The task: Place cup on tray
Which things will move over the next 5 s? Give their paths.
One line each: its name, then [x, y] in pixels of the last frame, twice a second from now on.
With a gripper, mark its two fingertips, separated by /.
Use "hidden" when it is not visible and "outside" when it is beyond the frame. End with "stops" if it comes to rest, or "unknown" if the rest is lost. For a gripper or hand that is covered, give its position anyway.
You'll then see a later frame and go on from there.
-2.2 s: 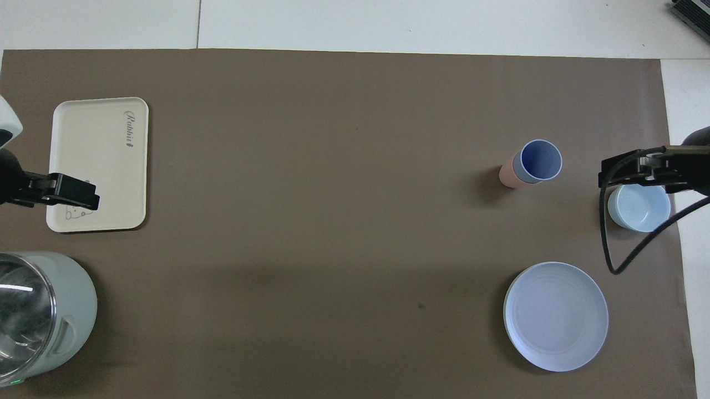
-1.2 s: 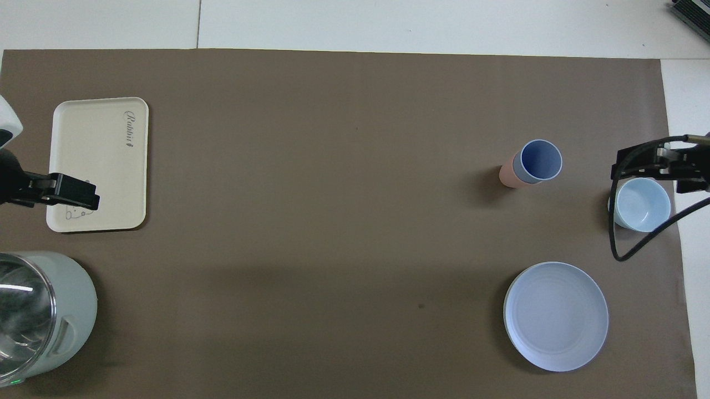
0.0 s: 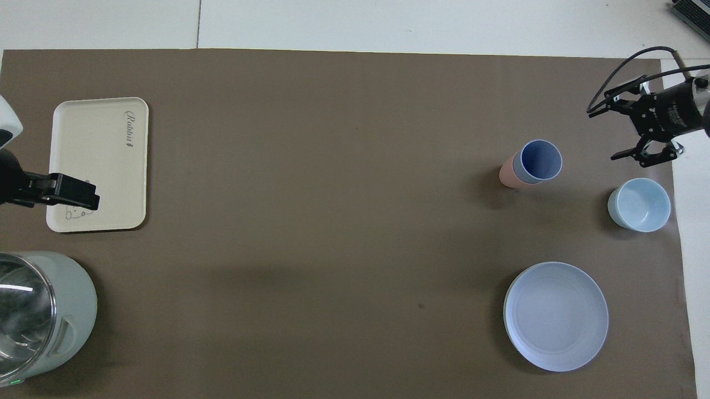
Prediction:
blue cup: [532, 164] [532, 164] [532, 164] [532, 164] [531, 164] [521, 163] [485, 160] [429, 166] [388, 178] [373, 187] [365, 191]
pink cup: [524, 170] [524, 170] [524, 170] [524, 170] [523, 169] [514, 167] [481, 164] [430, 169] [391, 181] [377, 189] [369, 192]
robot's left gripper: [93, 202]/[33, 200] [93, 202]/[33, 200] [93, 202]/[33, 200] [93, 202]/[33, 200] [93, 202]/[33, 200] [93, 202]/[33, 200] [93, 202]/[33, 200] [103, 203]/[43, 199] [210, 180]/[159, 199] [322, 176]/[286, 208] [346, 188]/[315, 214]
robot's right gripper: [613, 154]/[592, 116] [590, 162]/[575, 126] [557, 167]/[543, 133] [534, 183]/[521, 150] [522, 189]/[511, 155] [511, 187]/[503, 158] [474, 188]/[465, 156] [428, 197]/[420, 163] [398, 210]/[390, 174] [377, 221]/[369, 184] [379, 220]/[371, 183]

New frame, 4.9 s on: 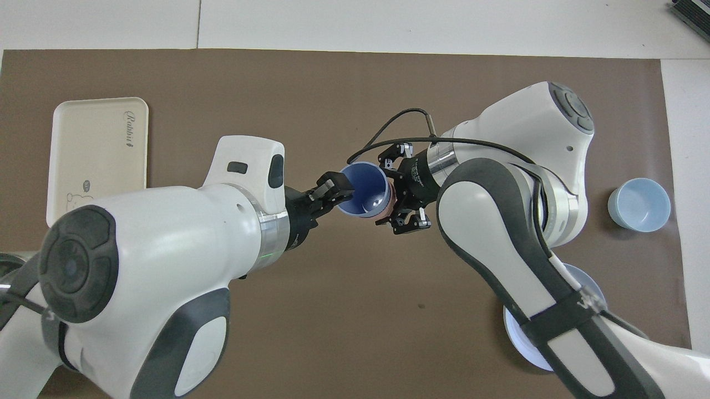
blue cup: [365, 191] [365, 189] [366, 182] [312, 148] [207, 142] [126, 157] [94, 166] stops
pink cup: [369, 192] [370, 191] [374, 190] [382, 185] [447, 159] [504, 165] [532, 172] [537, 175] [541, 177] stops
robot's left gripper: [346, 191]/[314, 217] [344, 181]/[326, 198] [340, 189]/[337, 191] [283, 158]/[281, 160] [176, 146]/[174, 148] [61, 170]/[60, 171] [64, 163]/[63, 164] [77, 164]/[59, 170] [84, 162]/[37, 162] [154, 190]/[103, 184] [142, 200]/[86, 195]
robot's right gripper: [379, 220]/[371, 183] [379, 221]/[372, 184] [381, 216]/[375, 179] [386, 212]/[381, 175] [444, 186]/[442, 150] [505, 184]/[506, 152] [517, 193]/[517, 163] [521, 193]/[521, 163] [528, 198]/[529, 167] [552, 201]/[555, 163] [609, 204]/[598, 164]

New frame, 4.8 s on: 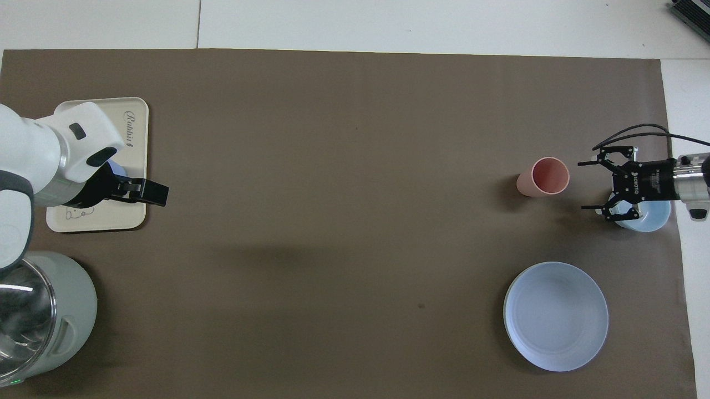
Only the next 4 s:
robot's left gripper: [162, 198]/[110, 193] [128, 199]/[69, 195] [116, 202]/[58, 199] stops
robot's right gripper: [581, 205]/[578, 166] [609, 208]/[584, 170] [543, 218]/[498, 198] [579, 196]/[526, 185] [636, 180]/[577, 172] [640, 183]/[579, 179] [633, 188]/[572, 185] stops

